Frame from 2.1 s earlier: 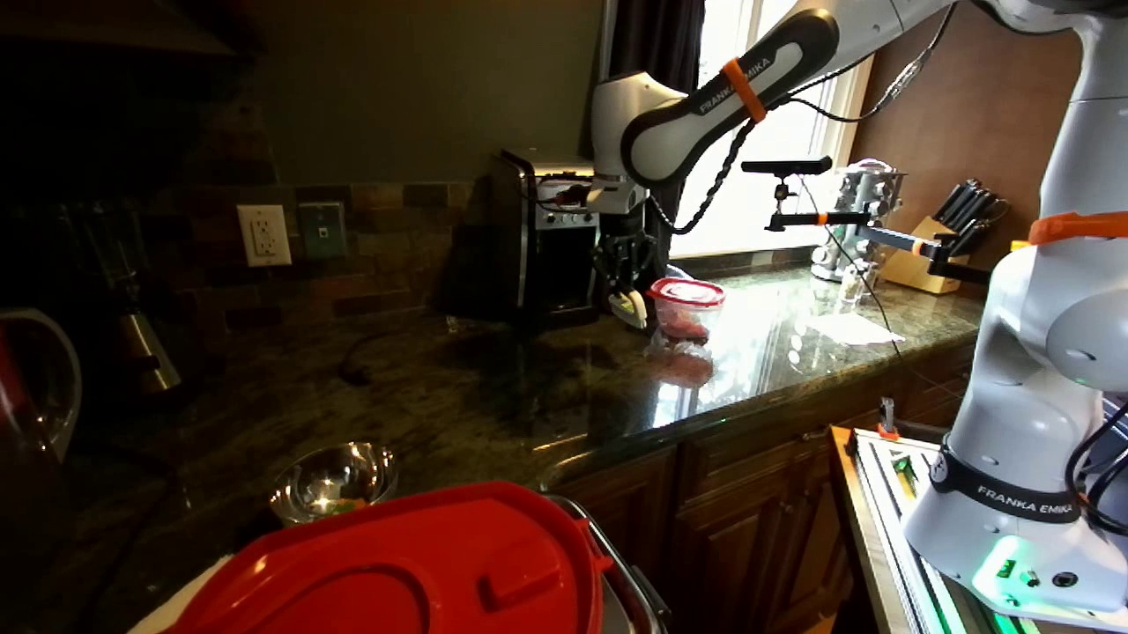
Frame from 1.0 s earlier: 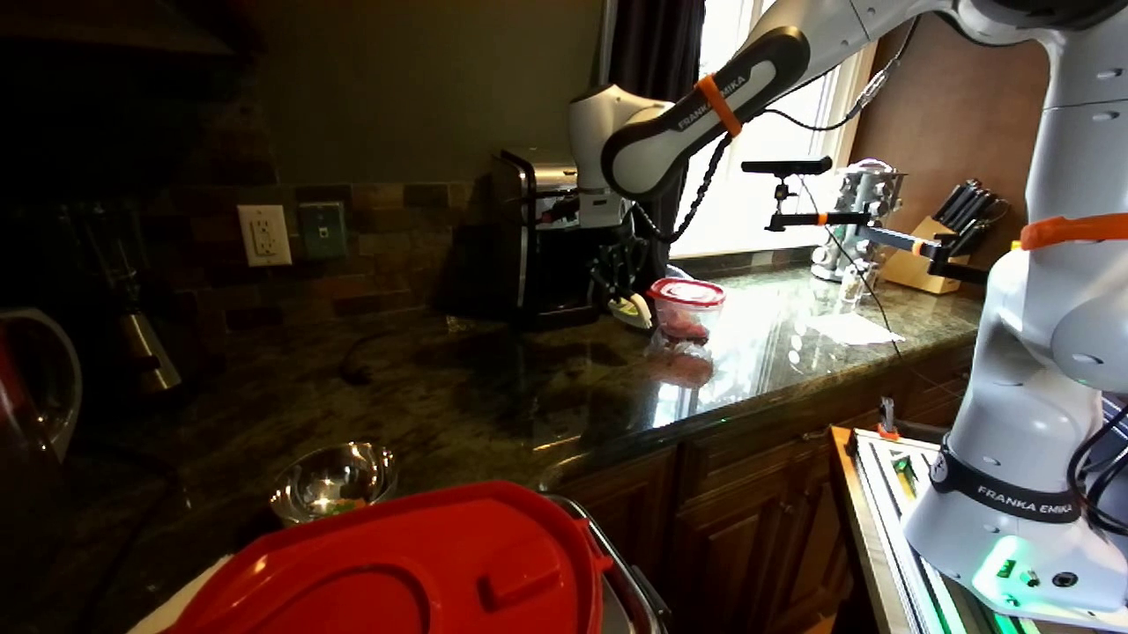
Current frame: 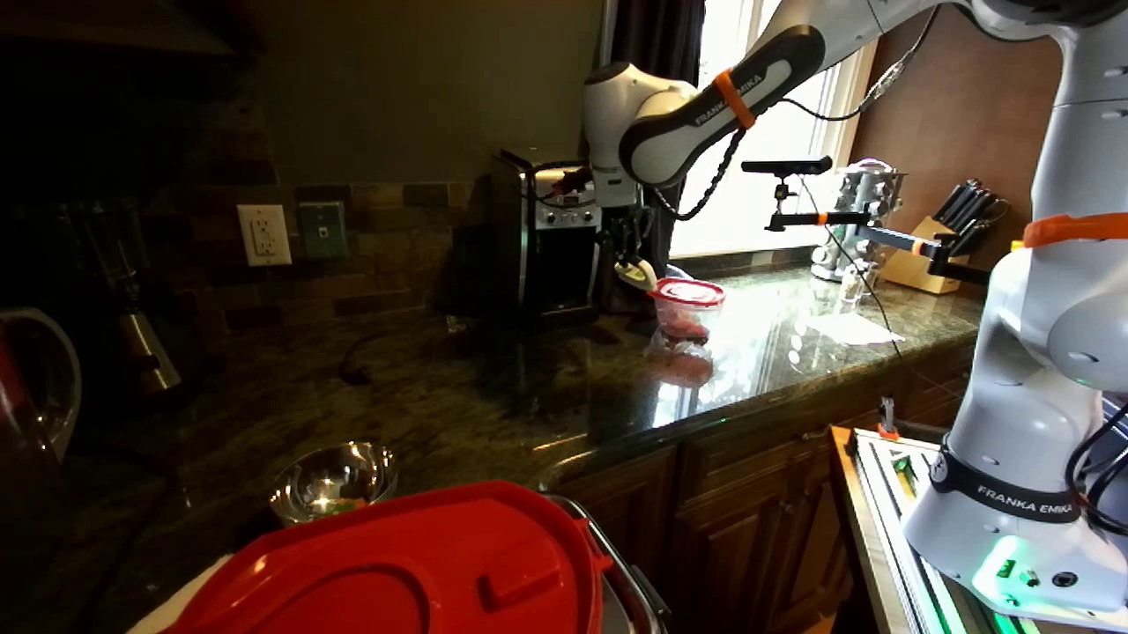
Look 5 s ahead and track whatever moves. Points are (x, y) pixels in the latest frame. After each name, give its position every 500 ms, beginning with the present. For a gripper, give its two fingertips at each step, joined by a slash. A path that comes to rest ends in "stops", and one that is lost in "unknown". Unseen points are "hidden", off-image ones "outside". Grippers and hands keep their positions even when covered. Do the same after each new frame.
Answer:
white scrub brush: (636, 275) (627, 282) (618, 294) (608, 312) (597, 329) (580, 337) (558, 343) (540, 347) (526, 350) (509, 350) (493, 344)
gripper: (625, 264)/(633, 259) (615, 278)/(621, 271) (600, 294)/(606, 287) (590, 314)/(596, 307) (589, 324)/(594, 317) (562, 331)/(570, 326) (552, 331)/(561, 325) (524, 336)/(534, 332) (522, 337)/(532, 333) (499, 336)/(510, 334) (491, 330)/(502, 330)

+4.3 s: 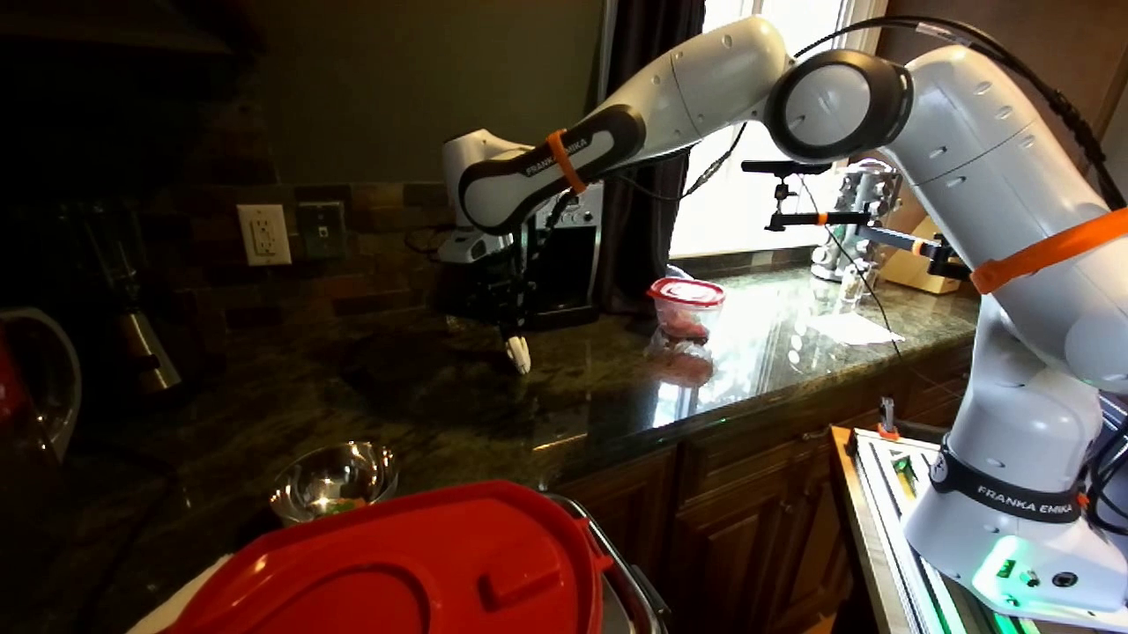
white scrub brush: (516, 352) (500, 347) (484, 341) (469, 336) (469, 325) (463, 320) (452, 323) (440, 326) (434, 327) (428, 329) (426, 323)
gripper: (509, 339)/(520, 335) (493, 332)/(504, 331) (485, 332)/(495, 332) (470, 321)/(478, 324) (473, 307)/(478, 312) (466, 297)/(470, 303) (453, 275)/(460, 280) (440, 306)/(450, 309) (441, 304)/(451, 307) (424, 311)/(435, 314) (422, 302)/(433, 306)

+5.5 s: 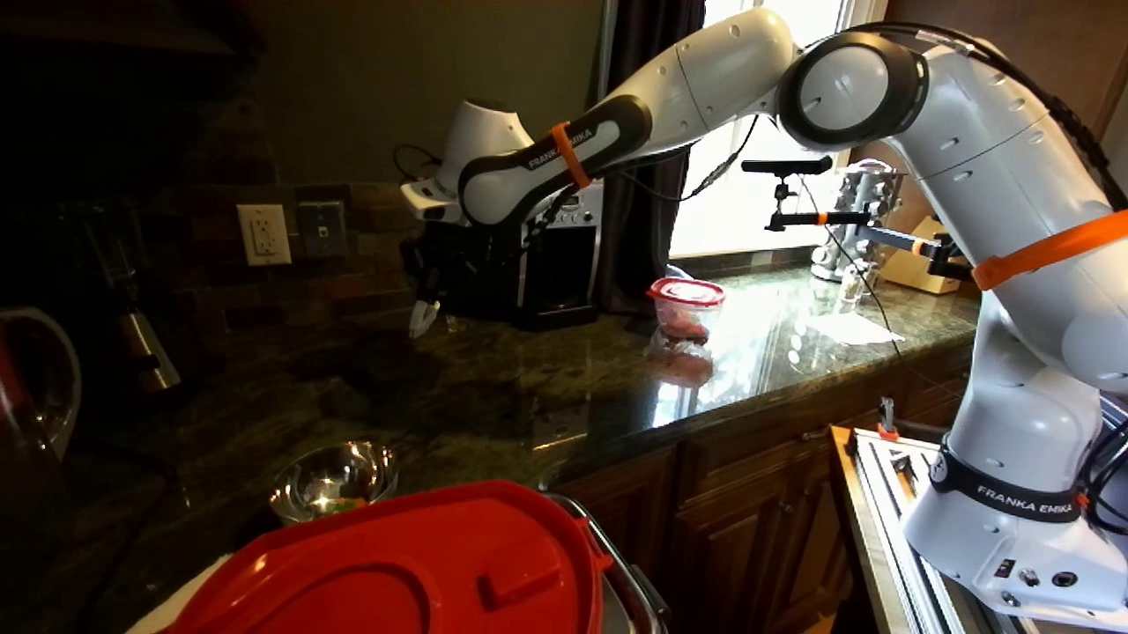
white scrub brush: (425, 315) (427, 334) (465, 350) (481, 366) (501, 415) (528, 459) (541, 483) (534, 505) hidden hidden hidden
gripper: (423, 297)/(434, 301) (421, 314)/(433, 318) (460, 331)/(475, 333) (473, 330)/(488, 333) (495, 411)/(511, 409) (512, 428)/(527, 424) (523, 460)/(538, 453) (521, 482)/(535, 474) (514, 501)/(528, 492) (503, 506)/(532, 487) (477, 438)/(535, 416)

